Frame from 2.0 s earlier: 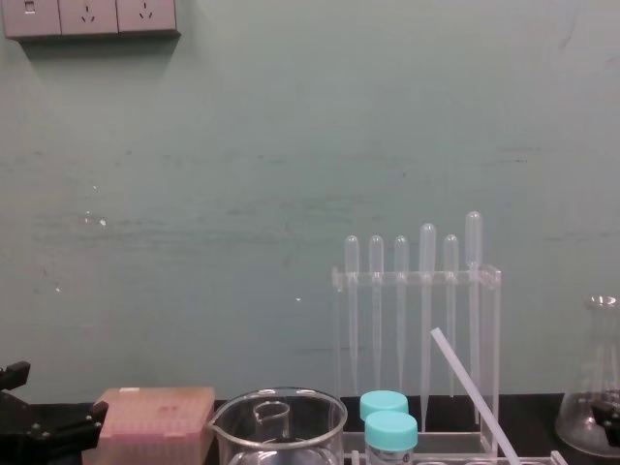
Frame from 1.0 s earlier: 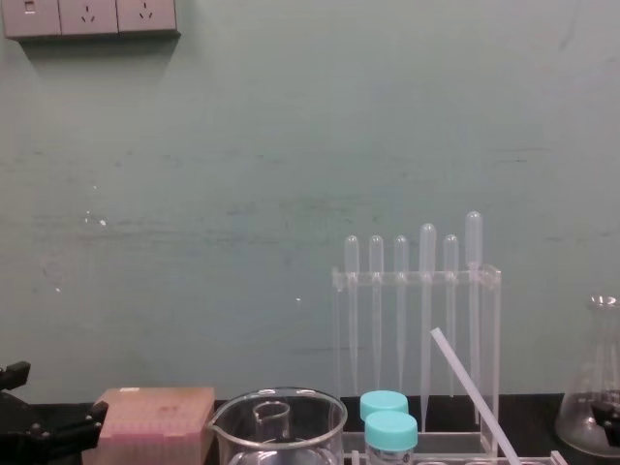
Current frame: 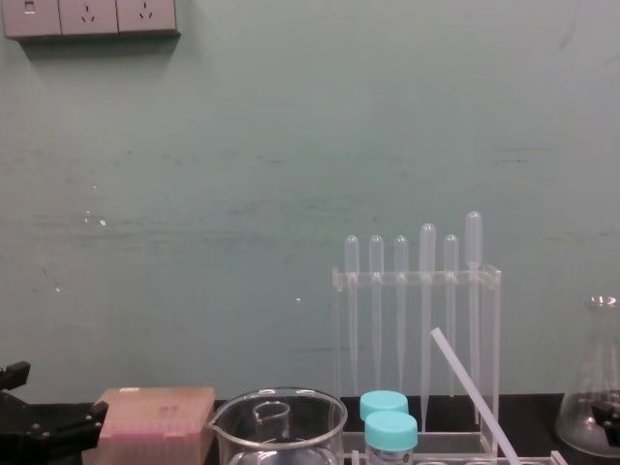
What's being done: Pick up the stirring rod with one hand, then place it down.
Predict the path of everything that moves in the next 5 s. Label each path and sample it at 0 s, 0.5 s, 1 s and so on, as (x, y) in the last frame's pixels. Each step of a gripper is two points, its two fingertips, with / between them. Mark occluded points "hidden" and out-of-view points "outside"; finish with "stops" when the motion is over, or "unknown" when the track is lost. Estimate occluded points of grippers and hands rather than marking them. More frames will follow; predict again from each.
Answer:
white stirring rod: (503, 441) (503, 441) (503, 441) (503, 441) (503, 441) (503, 441) (503, 441) (503, 440) (511, 395) (521, 343) (528, 307)
right gripper: (595, 412)/(618, 373) (601, 385)/(618, 344) (547, 333)/(593, 286) (461, 372)/(516, 328) (420, 432)/(468, 390) (420, 428)/(468, 389) (430, 418)/(456, 395) (445, 411)/(456, 401) (460, 355)/(466, 349) (473, 295)/(480, 289) (485, 255)/(493, 248)

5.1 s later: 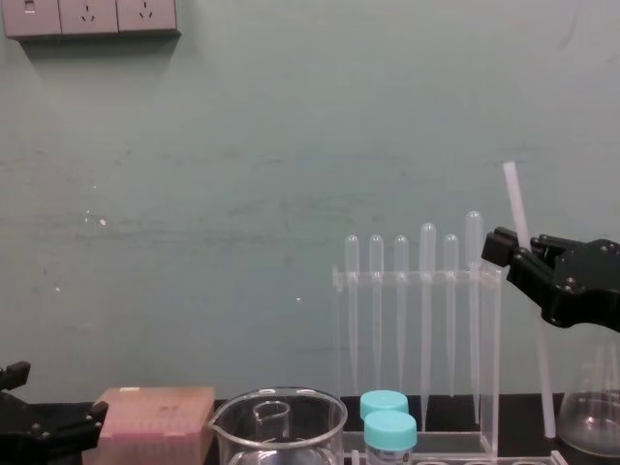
white stirring rod: (530, 299) (529, 298) (529, 298) (529, 298) (529, 298) (529, 298) (529, 298) (529, 298) (529, 304) (524, 325) (514, 365)
right gripper: (487, 247)/(496, 240) (485, 245)/(494, 238) (485, 245)/(494, 238) (485, 245)/(494, 238) (485, 245)/(494, 238) (485, 245)/(494, 238) (485, 245)/(494, 238) (485, 245)/(494, 238) (484, 250)/(493, 243) (475, 272)/(484, 265) (462, 316)/(469, 308)

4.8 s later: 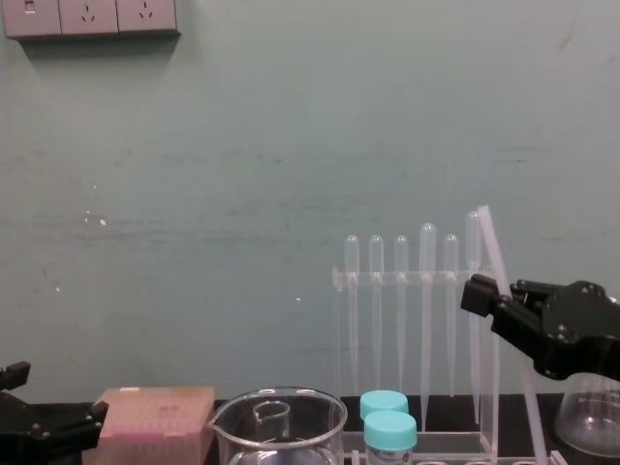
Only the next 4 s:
white stirring rod: (517, 346) (508, 393) (505, 429) (505, 433) (503, 438) stops
right gripper: (466, 294)/(474, 287) (455, 348)/(462, 340) (450, 389)/(456, 382) (448, 394)/(457, 384) (436, 399)/(457, 375) (430, 409)/(465, 366) (458, 297)/(505, 265) (510, 305)/(565, 287) (555, 342)/(615, 334)

